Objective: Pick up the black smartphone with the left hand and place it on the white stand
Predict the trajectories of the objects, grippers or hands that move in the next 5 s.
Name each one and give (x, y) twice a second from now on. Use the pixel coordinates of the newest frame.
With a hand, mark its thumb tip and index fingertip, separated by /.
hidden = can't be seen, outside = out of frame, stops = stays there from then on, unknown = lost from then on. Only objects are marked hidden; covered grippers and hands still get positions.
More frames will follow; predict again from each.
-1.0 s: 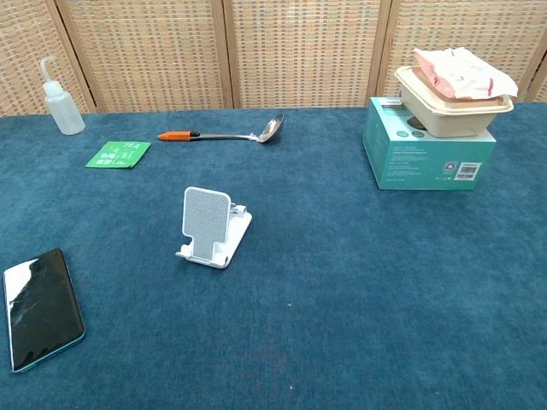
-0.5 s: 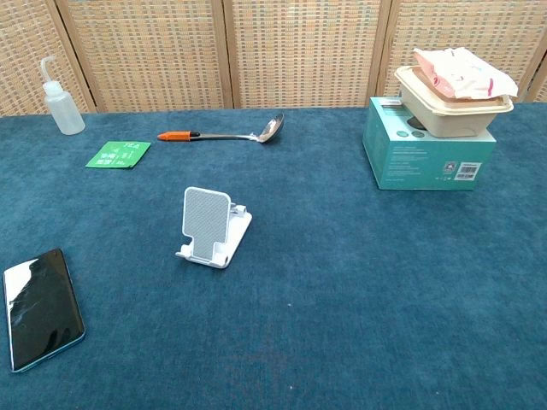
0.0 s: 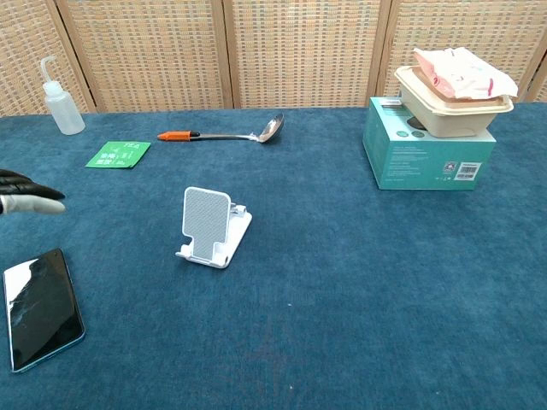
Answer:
black smartphone: (40, 307) (40, 307) (40, 307) (40, 307) (34, 303) (35, 267) (62, 163) (154, 139) (174, 162) (200, 188) (202, 197)
left robot hand: (0, 222)/(32, 181) (0, 269)/(74, 228) (0, 276)/(78, 233) (0, 281)/(72, 243) (0, 287)/(56, 243) (6, 275)/(50, 206) (38, 191)/(67, 96) (113, 130)/(164, 65) (144, 147)/(203, 108) (169, 173)/(236, 143) (173, 184)/(239, 159)

